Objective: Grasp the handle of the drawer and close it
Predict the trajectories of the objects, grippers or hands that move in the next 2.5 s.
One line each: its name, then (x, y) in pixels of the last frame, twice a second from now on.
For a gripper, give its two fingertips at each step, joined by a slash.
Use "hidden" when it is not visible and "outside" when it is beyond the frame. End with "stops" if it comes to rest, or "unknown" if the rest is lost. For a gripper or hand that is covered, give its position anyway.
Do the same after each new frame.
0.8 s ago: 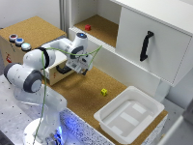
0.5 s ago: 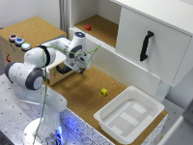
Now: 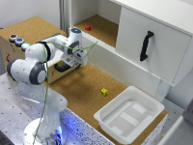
wooden drawer with black handle: (54, 60) (49, 56) (45, 53) (40, 50) stops
gripper: (76, 63)/(76, 63) (72, 60)/(72, 60) (67, 55)/(67, 55) (67, 53)/(67, 53) (67, 48)/(65, 47) (68, 47)/(59, 43)

